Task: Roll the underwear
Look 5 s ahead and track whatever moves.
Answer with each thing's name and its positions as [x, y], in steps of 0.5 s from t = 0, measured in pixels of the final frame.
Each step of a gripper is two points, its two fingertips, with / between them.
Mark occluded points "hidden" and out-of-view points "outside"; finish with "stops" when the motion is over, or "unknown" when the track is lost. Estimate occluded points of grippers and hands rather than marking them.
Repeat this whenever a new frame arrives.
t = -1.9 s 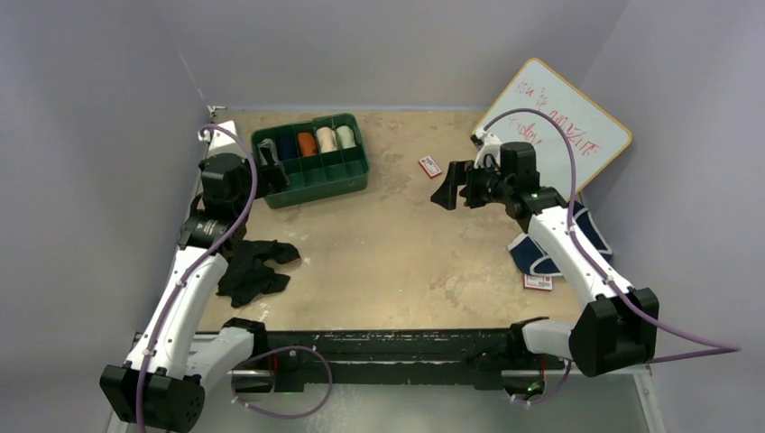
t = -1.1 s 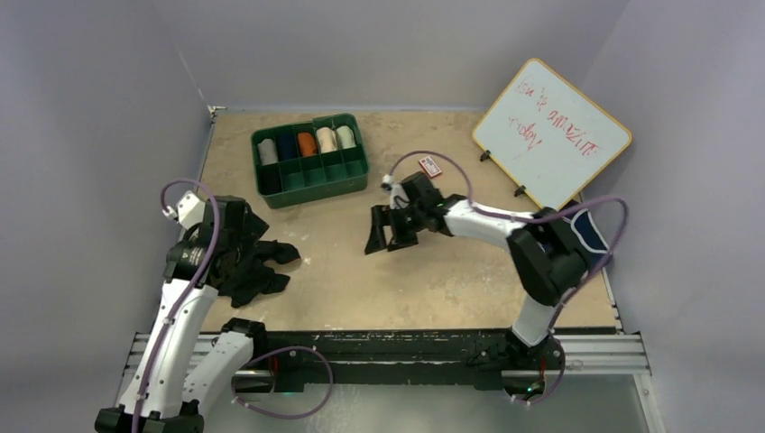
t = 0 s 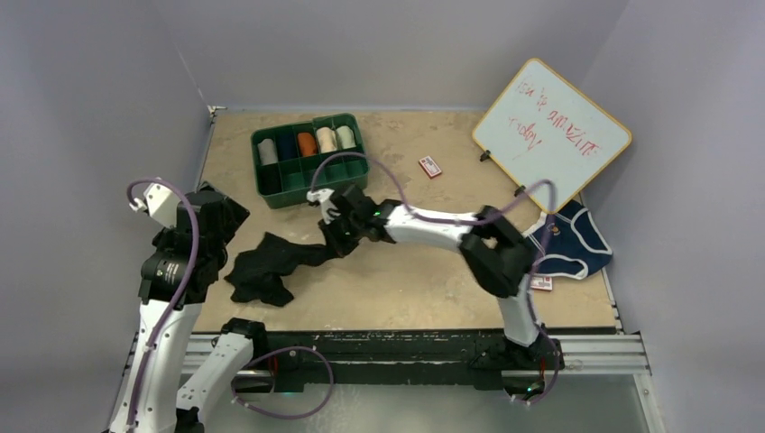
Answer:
black striped underwear: [270, 268] [359, 251] [390, 255] [404, 255] [406, 252] [408, 250] [407, 250] [399, 243] [389, 246] [384, 250] [381, 244]
robot's left gripper: [204, 239]/[233, 206] [256, 219]/[288, 202] [298, 213]/[319, 208] [367, 246]/[383, 253] [422, 265]/[444, 281] [425, 262]/[445, 277] [430, 269]/[435, 274] [407, 248]/[409, 250] [330, 236]/[332, 237] [324, 260]/[325, 261] [331, 232]/[333, 231]
robot's right gripper: [329, 253]/[329, 253] [413, 235]/[413, 235] [417, 203]/[417, 203] [421, 212]/[421, 212] [429, 199]/[429, 199] [431, 199]/[431, 199] [431, 201]/[431, 201] [439, 197]/[439, 197] [449, 213]/[449, 213] [452, 263]/[452, 263] [436, 240]/[436, 240]

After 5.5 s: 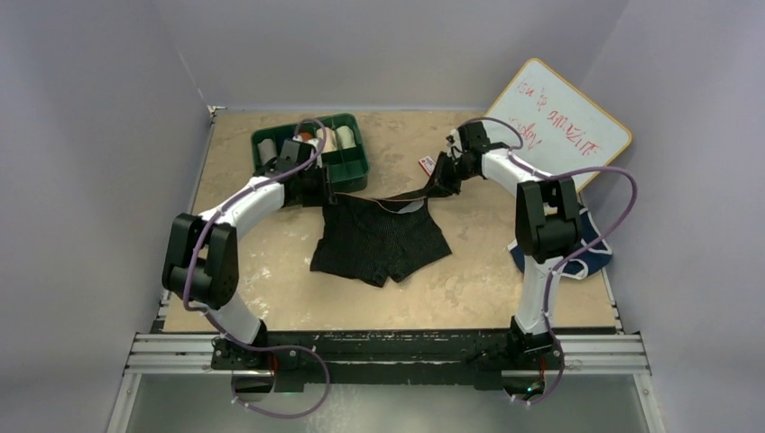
black striped underwear: [379, 237] [381, 236] [382, 238] [383, 252] [384, 276] [385, 286] [386, 285] [388, 282] stops
robot's left gripper: [326, 203]/[336, 201] [316, 225]/[333, 222] [336, 259]/[347, 256] [338, 300]/[348, 296] [316, 265]/[340, 257] [318, 243]/[336, 239] [323, 242]/[335, 240] [325, 247]/[327, 246] [319, 240]/[326, 239] [326, 247]/[333, 246] [327, 259]/[332, 259]
robot's right gripper: [423, 194]/[425, 195] [434, 209]/[444, 214] [423, 247]/[429, 248] [436, 300]/[442, 302] [442, 240]/[459, 244] [435, 240]/[445, 244] [435, 240]/[437, 240] [440, 225]/[440, 225] [435, 217]/[440, 220] [439, 220]/[448, 222] [435, 223]/[442, 219]

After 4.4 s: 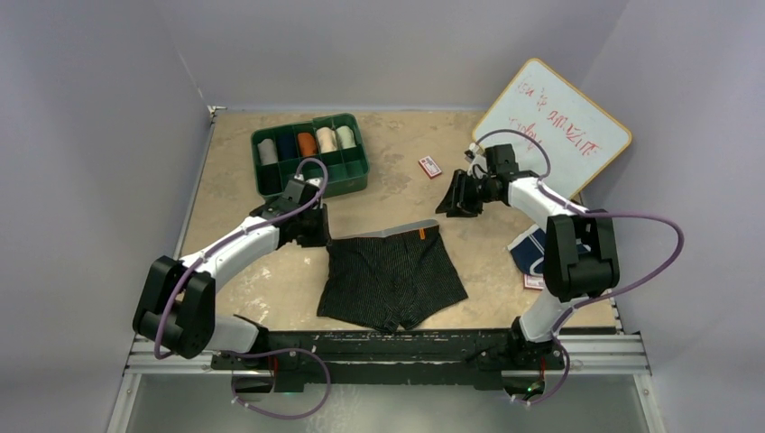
robot's left gripper: [325, 243]/[331, 242] [327, 257]/[333, 256] [326, 260]/[331, 260] [323, 254]/[329, 253] [323, 270]/[333, 267] stops
robot's right gripper: [437, 211]/[446, 214] [436, 225]/[445, 222] [424, 226]/[431, 221] [408, 213]/[414, 204] [388, 242]/[391, 235] [392, 245]/[395, 237] [391, 240]/[393, 229] [388, 242]/[390, 233] [389, 238]/[389, 238] [388, 228]/[388, 228] [381, 226]/[382, 224]

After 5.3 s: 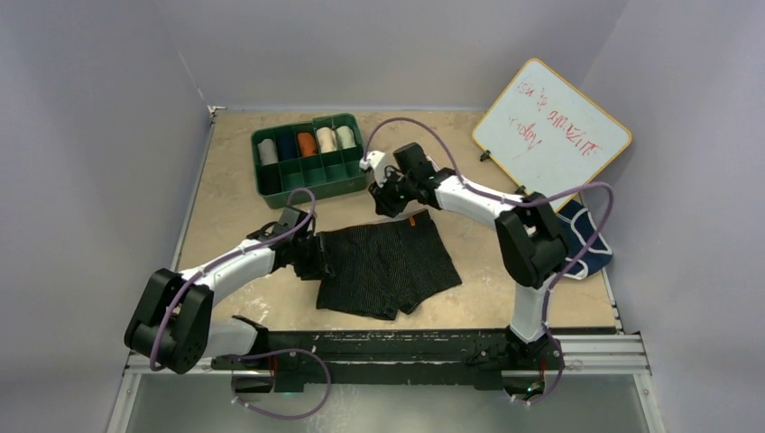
robot's left gripper: [326, 276]/[333, 273] [325, 274]/[326, 273] [319, 270]/[320, 269] [311, 268]/[321, 264] [304, 261]/[320, 255] [301, 278]/[317, 270] [300, 272]/[316, 264] [310, 288]/[324, 280] [314, 307]/[327, 299] [317, 301]/[323, 298] [321, 300]/[322, 299]
robot's right gripper: [378, 210]/[383, 204] [431, 207]/[442, 207] [427, 219]/[428, 219] [428, 208]/[440, 211] [444, 257]/[456, 260] [440, 278]/[442, 279] [455, 275]/[455, 275] [439, 241]/[455, 242] [408, 223]/[422, 226] [385, 234]/[398, 233] [357, 242]/[371, 239]

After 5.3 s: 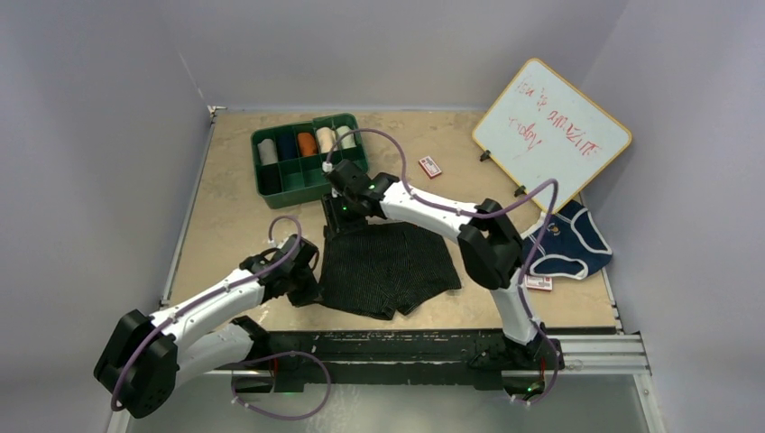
black striped underwear: [386, 266] [385, 265] [383, 264] [381, 263] [381, 257] [392, 252] [399, 252] [402, 251] [404, 249] [410, 244] [414, 242]
robot's left gripper: [320, 299]/[321, 298] [320, 298]/[321, 297] [320, 298]/[321, 297] [318, 298]/[319, 297] [321, 276]/[322, 275] [364, 250]/[366, 250] [406, 248]/[407, 248] [420, 246]/[421, 246] [429, 252]/[430, 251] [434, 258]/[436, 258] [440, 259]/[441, 259]
robot's right gripper: [330, 238]/[343, 234] [322, 232]/[332, 229] [322, 227]/[330, 225] [323, 223]/[324, 223] [324, 204]/[324, 204] [361, 200]/[361, 200] [389, 195]/[389, 195] [410, 199]/[410, 199] [416, 200]/[416, 200] [422, 196]/[422, 196] [426, 191]/[426, 191]

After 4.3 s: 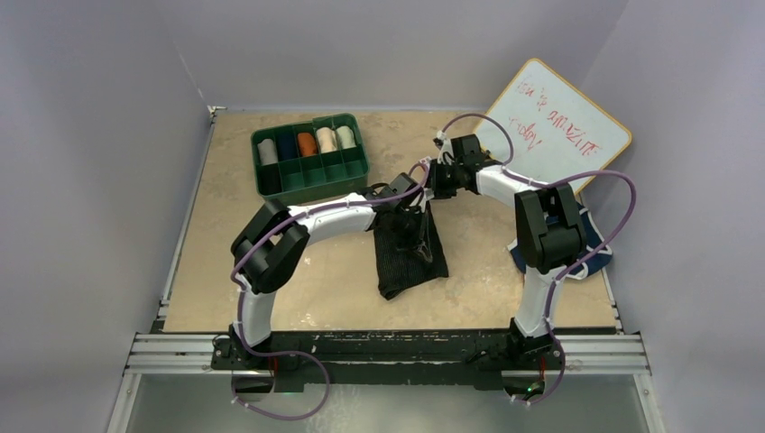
black striped underwear: [409, 245] [412, 243] [416, 240] [419, 237] [420, 234] [415, 238] [404, 247] stops
robot's left gripper: [431, 260]/[432, 260] [440, 259]/[441, 259] [440, 260]/[441, 260] [438, 258]/[449, 258] [386, 238]/[399, 237] [373, 259]/[387, 257] [350, 250]/[367, 248] [357, 250]/[373, 251] [369, 260]/[380, 260] [364, 269]/[373, 270] [361, 274]/[369, 274]
robot's right gripper: [421, 197]/[421, 197] [426, 194]/[426, 194] [433, 191]/[433, 191] [444, 184]/[454, 186] [446, 191]/[462, 195] [443, 243]/[458, 248] [407, 281]/[415, 282] [436, 244]/[450, 250] [441, 226]/[450, 231] stops

